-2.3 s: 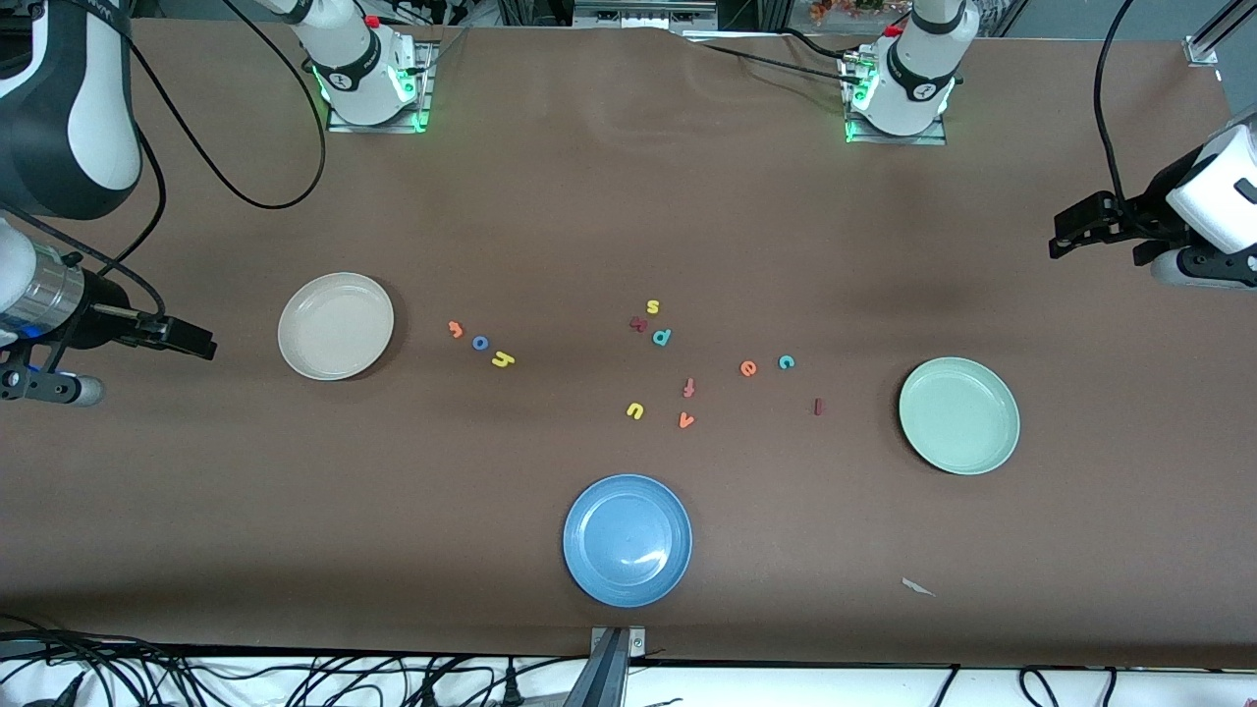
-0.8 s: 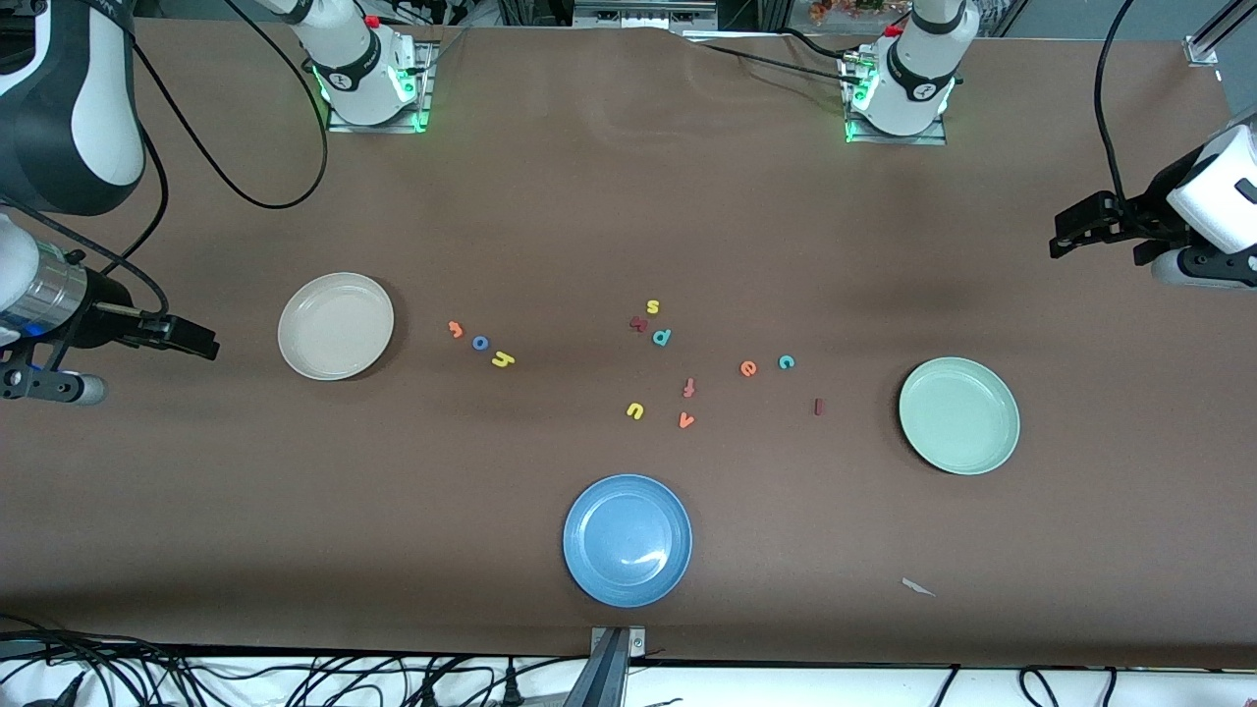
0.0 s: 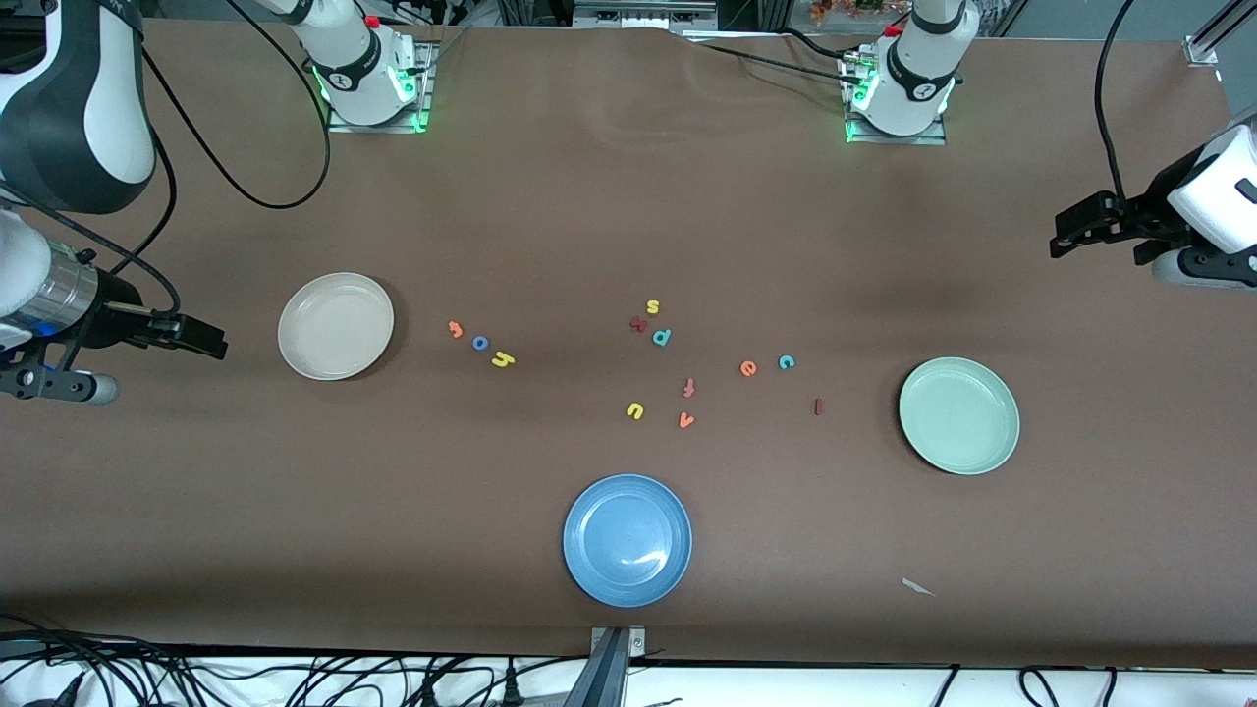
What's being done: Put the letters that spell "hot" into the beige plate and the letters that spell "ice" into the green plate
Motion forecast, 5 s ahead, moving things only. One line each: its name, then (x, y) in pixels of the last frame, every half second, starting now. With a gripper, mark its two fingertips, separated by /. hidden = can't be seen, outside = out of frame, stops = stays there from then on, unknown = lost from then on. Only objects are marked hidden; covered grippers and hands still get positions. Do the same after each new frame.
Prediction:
robot's right gripper: (152, 342)/(221, 352) (152, 342)/(221, 352) (152, 342)/(221, 352) (152, 342)/(221, 352) (152, 342)/(221, 352) (153, 340)/(222, 351) (154, 339)/(222, 349) (155, 338)/(224, 348) (159, 334)/(227, 345) (194, 331)/(262, 342) (277, 331)/(344, 334)

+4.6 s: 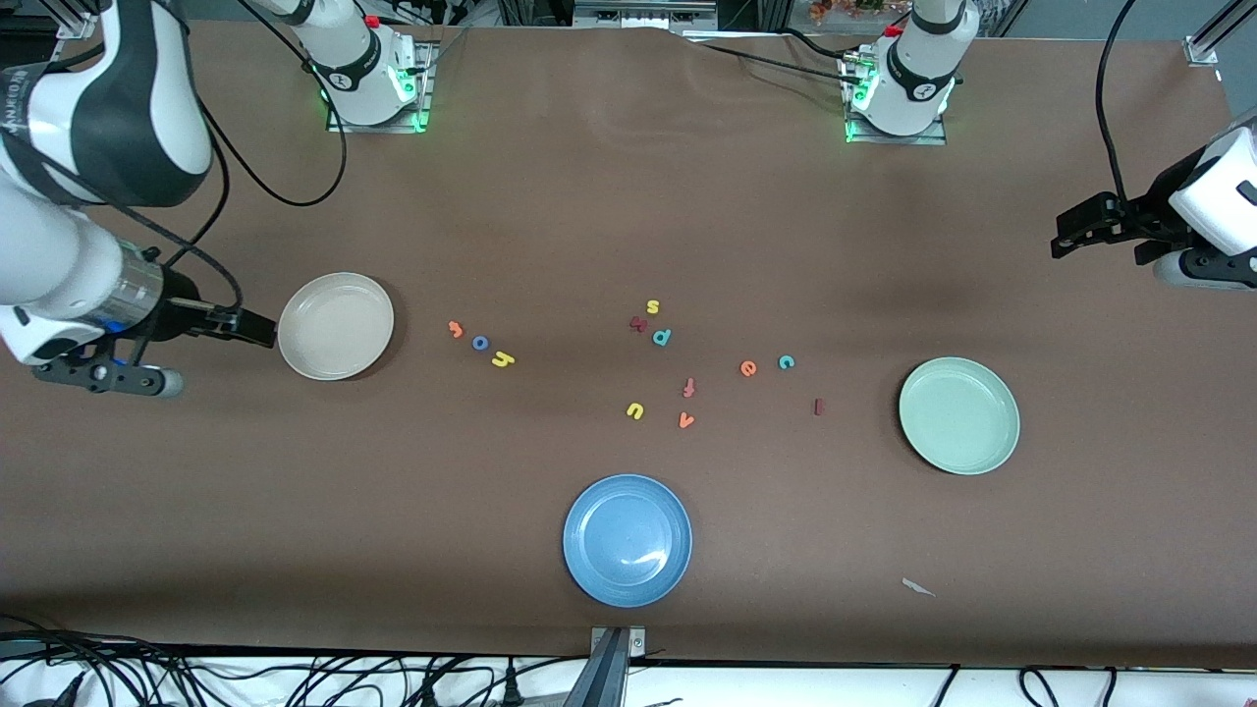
robot's left gripper: (1056, 249)/(1133, 256) (1053, 251)/(1130, 257) (1037, 254)/(1113, 261) (976, 266)/(1049, 269) (905, 286)/(973, 287) (855, 311)/(917, 309) (822, 343)/(880, 340) (801, 372)/(856, 373) (798, 393)/(851, 397) (801, 400)/(850, 406) (804, 399)/(840, 404)
robot's right gripper: (205, 330)/(273, 340) (304, 334)/(370, 334) (371, 344)/(429, 334) (410, 343)/(463, 325) (419, 323)/(468, 305) (423, 320)/(470, 302) (422, 334)/(468, 314) (428, 340)/(471, 322) (436, 338)/(470, 324) (448, 335)/(464, 328) (455, 325)/(464, 322)

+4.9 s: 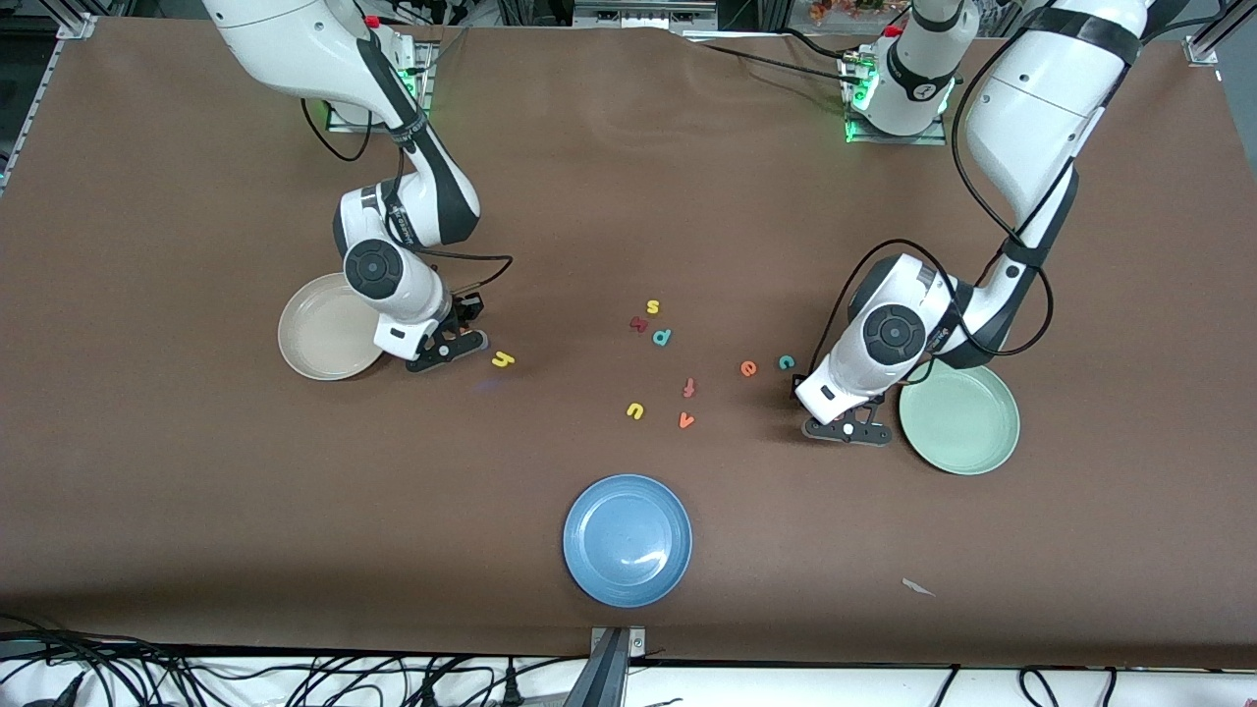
robot's left gripper: (803, 399)/(842, 404) (806, 399)/(834, 403) (809, 400)/(822, 402) (813, 402)/(819, 403) (850, 413)/(856, 414) (935, 417)/(940, 419) (949, 410)/(969, 419) (903, 401)/(954, 418) (819, 380)/(872, 384) (783, 369)/(833, 367) (771, 358)/(819, 356)
robot's right gripper: (455, 328)/(464, 324) (418, 307)/(428, 304) (329, 313)/(338, 309) (319, 311)/(331, 305) (328, 314)/(370, 296) (407, 323)/(456, 306) (449, 337)/(497, 322) (451, 345)/(498, 331) (460, 350)/(499, 338) stops

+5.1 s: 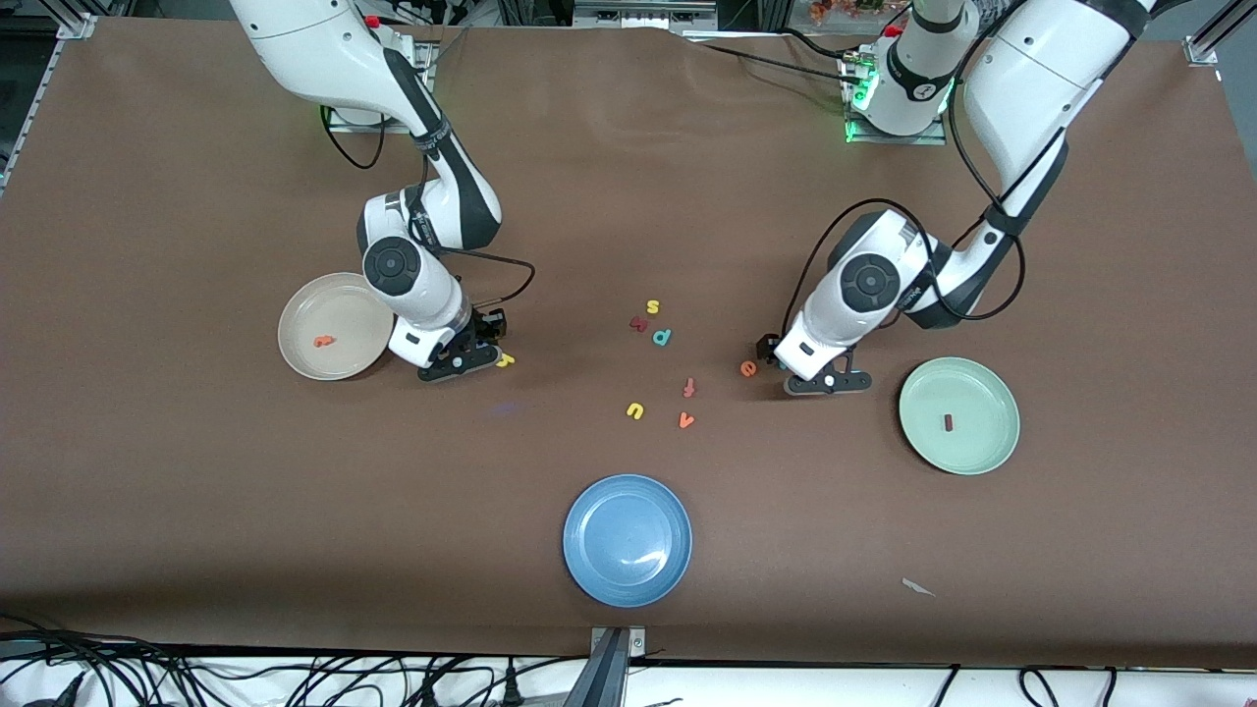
robot's left gripper: (769, 357)/(816, 355) (766, 354)/(809, 352) (767, 355)/(805, 353) (766, 358)/(798, 357) (771, 362)/(795, 360) (774, 362)/(793, 361) (777, 362)/(792, 362) (807, 367)/(822, 366) (898, 386)/(914, 389) (961, 395)/(982, 402) (901, 388)/(956, 402)
robot's right gripper: (468, 349)/(494, 341) (473, 348)/(491, 342) (475, 346)/(490, 341) (443, 328)/(458, 323) (364, 314)/(378, 308) (336, 309)/(360, 298) (342, 326)/(382, 308) (277, 317)/(328, 297) (222, 327)/(277, 316) (250, 394)/(306, 389) (335, 386)/(391, 391)

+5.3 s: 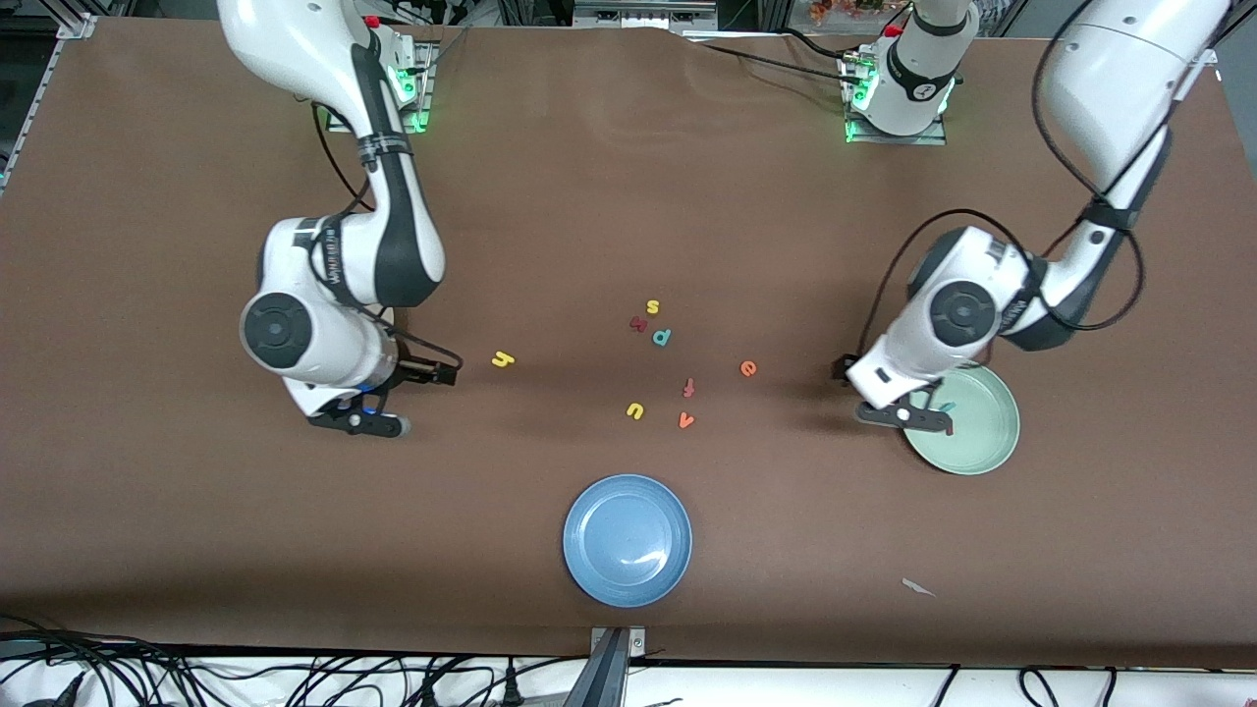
robot's left gripper: (846, 380)/(900, 387) (770, 358)/(822, 355) (731, 361)/(781, 352) (725, 364)/(768, 357) (726, 362)/(760, 357) (731, 363)/(757, 359) (735, 364)/(755, 360) (737, 364)/(752, 361) (739, 367)/(754, 365) (776, 377)/(791, 375) (860, 386)/(877, 387)
robot's right gripper: (391, 368)/(446, 377) (443, 351)/(492, 369) (476, 354)/(518, 378) (478, 352)/(517, 377) (488, 349)/(523, 375) (496, 355)/(517, 370) (497, 356)/(513, 368) (475, 361)/(490, 372) (387, 352)/(405, 361) (320, 323)/(340, 330) (316, 299)/(333, 305)

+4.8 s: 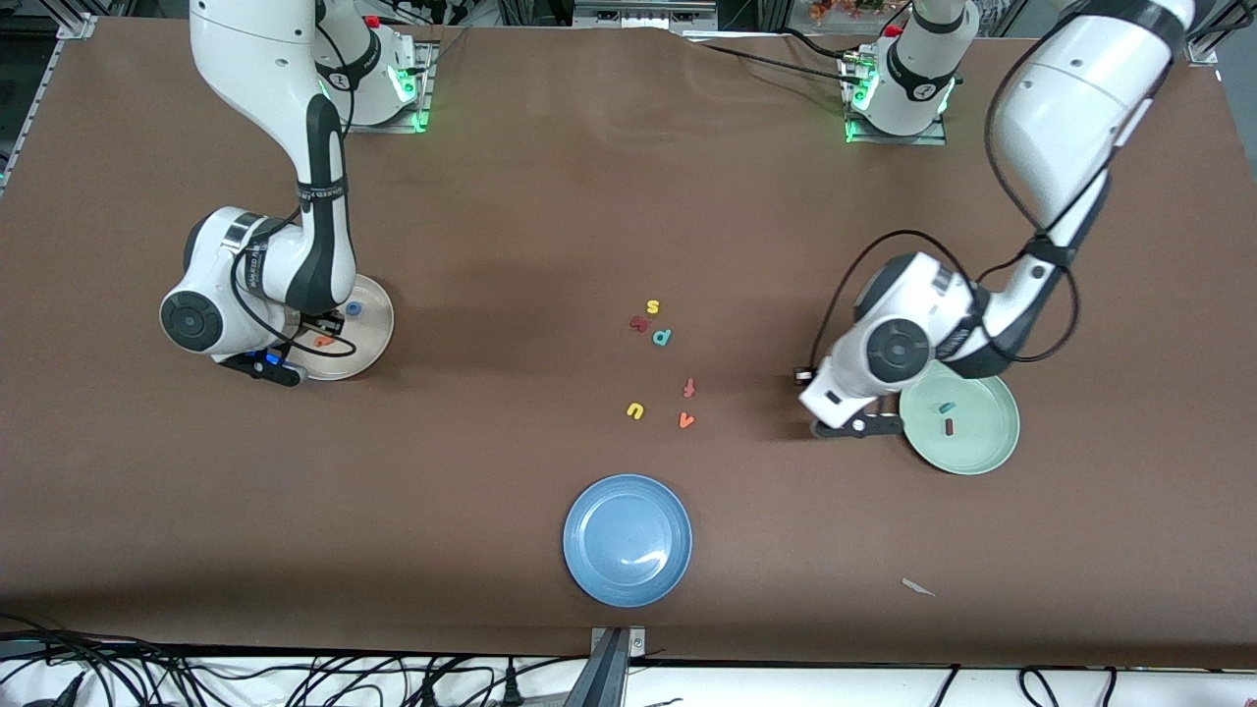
robot's left gripper: (819, 379)/(835, 378) (905, 394)/(922, 397) (958, 398)/(983, 406) (932, 394)/(986, 411) (930, 393)/(986, 406) (972, 390)/(1032, 398) (980, 388)/(1040, 392) (976, 363)/(1038, 365) (999, 305)/(1069, 309) (1027, 247)/(1100, 250) (1052, 223)/(1129, 225)
robot's right gripper: (315, 308)/(334, 314) (313, 295)/(340, 304) (236, 293)/(293, 310) (177, 294)/(244, 309) (158, 302)/(224, 316) (138, 327)/(204, 333) (117, 342)/(188, 344) (138, 337)/(208, 337) stops

